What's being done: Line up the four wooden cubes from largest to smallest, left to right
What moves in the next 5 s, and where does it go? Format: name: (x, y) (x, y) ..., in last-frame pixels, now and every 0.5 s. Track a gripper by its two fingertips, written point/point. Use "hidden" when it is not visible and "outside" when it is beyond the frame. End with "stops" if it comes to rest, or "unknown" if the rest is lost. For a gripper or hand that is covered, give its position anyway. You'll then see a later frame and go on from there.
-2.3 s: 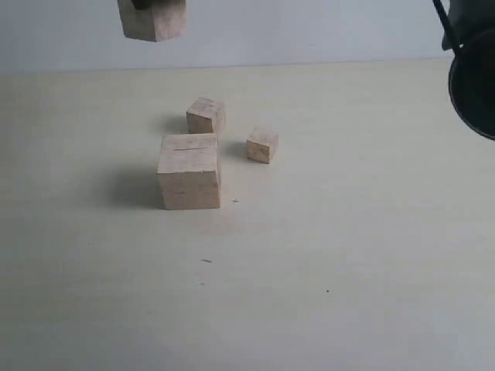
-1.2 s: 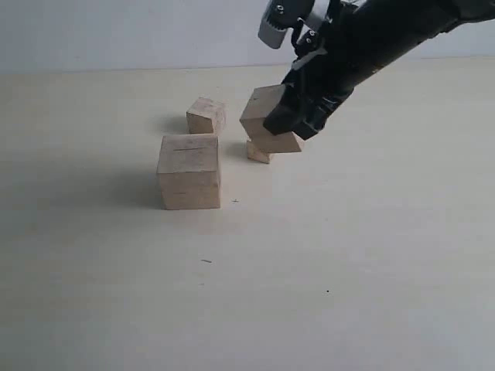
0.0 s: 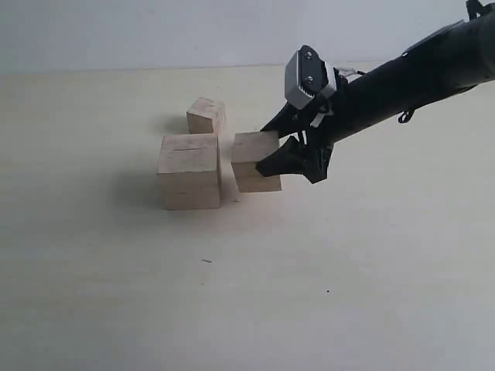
second-largest wooden cube: (256, 162) (248, 172) (246, 174) (247, 175) (247, 175) (247, 175) (247, 175) (247, 175) (239, 176) stops
robot's right gripper: (258, 170)/(262, 137) (251, 180)/(254, 149) (251, 184)/(254, 155) (248, 173)/(253, 139) (266, 130)/(278, 111) (289, 146)/(289, 146) (288, 170)/(289, 170) (273, 177)/(273, 177) (264, 177)/(264, 177) (263, 178)/(263, 178) (275, 107)/(275, 107)

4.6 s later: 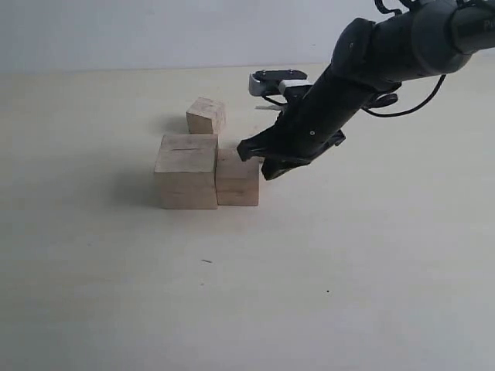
robot's right gripper: (265, 176)/(265, 176) (276, 82)/(276, 82) (274, 53)/(275, 52) (234, 83)/(234, 82) (224, 92)/(225, 90) (198, 115)/(218, 86) (197, 101)/(229, 76) (195, 115)/(225, 87) (206, 118)/(233, 95) (205, 117)/(219, 105) (191, 77)/(225, 63)

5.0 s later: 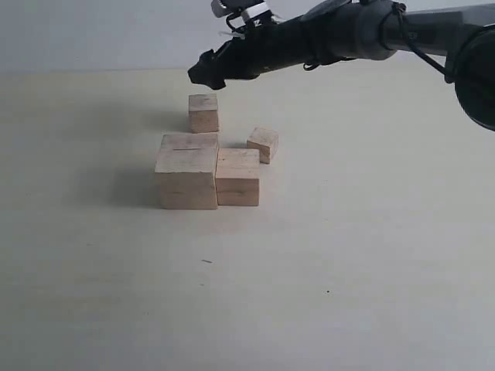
second-smallest wooden cube: (203, 113) (203, 113) (203, 113) (193, 98) (168, 60) (142, 22) (186, 43) (335, 110) (353, 121) (369, 113) (349, 145)
robot's right gripper: (191, 77)/(225, 63) (162, 86)/(205, 72) (179, 81)/(225, 77) (187, 111)/(224, 110) (188, 77)/(224, 72) (120, 30)/(165, 16) outside (328, 124)/(365, 94) (341, 141)/(375, 107) (355, 118)/(388, 92) (336, 151)/(365, 129)

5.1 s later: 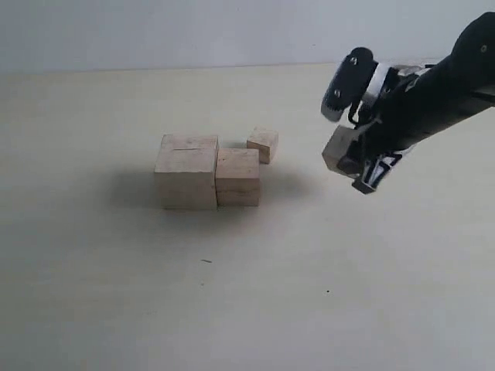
second-smallest wooden cube: (345, 151) (312, 135) (326, 136) (306, 157) (288, 169) (280, 181) stops
robot's right gripper: (341, 165)/(359, 134) (303, 145)/(327, 121) (313, 131)/(344, 130) (312, 166)/(313, 140) (297, 178)/(294, 147) (286, 192)/(283, 162) (278, 188)/(280, 150) (288, 115)/(301, 103) (318, 166)/(318, 166) (315, 184)/(315, 184) (305, 188)/(305, 188)

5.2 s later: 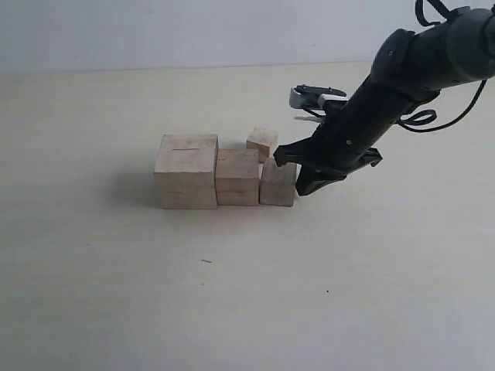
smallest wooden cube: (262, 145) (262, 145) (262, 145) (262, 145) (262, 145) (262, 145) (262, 144) (273, 137) (300, 119) (327, 101) (332, 110)
robot's right gripper: (300, 191)/(300, 191) (294, 184)/(294, 184) (315, 135)/(315, 135) (298, 88)/(298, 88) (273, 125)/(275, 121) (261, 137)/(273, 112) (257, 148)/(272, 121) (259, 146)/(271, 125) (260, 147)/(271, 131) (305, 115)/(312, 96) (320, 125)/(323, 110)

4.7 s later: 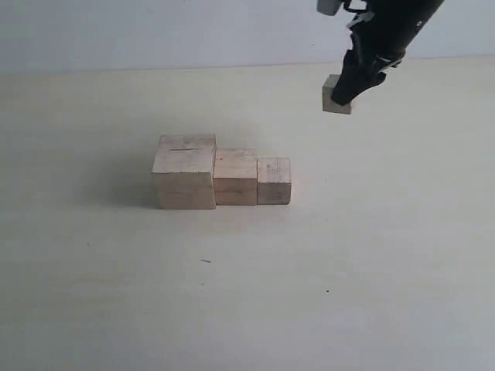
smallest wooden cube: (338, 94) (329, 121) (320, 148) (314, 171) (315, 188) (316, 191) (316, 191) (316, 190) (310, 186) (304, 184) (304, 184)
robot's right gripper: (334, 102)/(342, 86) (330, 166)/(326, 148) (323, 163)/(321, 145) (310, 178)/(310, 161) (309, 185)/(310, 160) (325, 151)/(341, 138) (353, 206)/(353, 206) (341, 208)/(342, 208) (331, 193)/(332, 193) (319, 183)/(319, 183) (322, 191)/(322, 191)

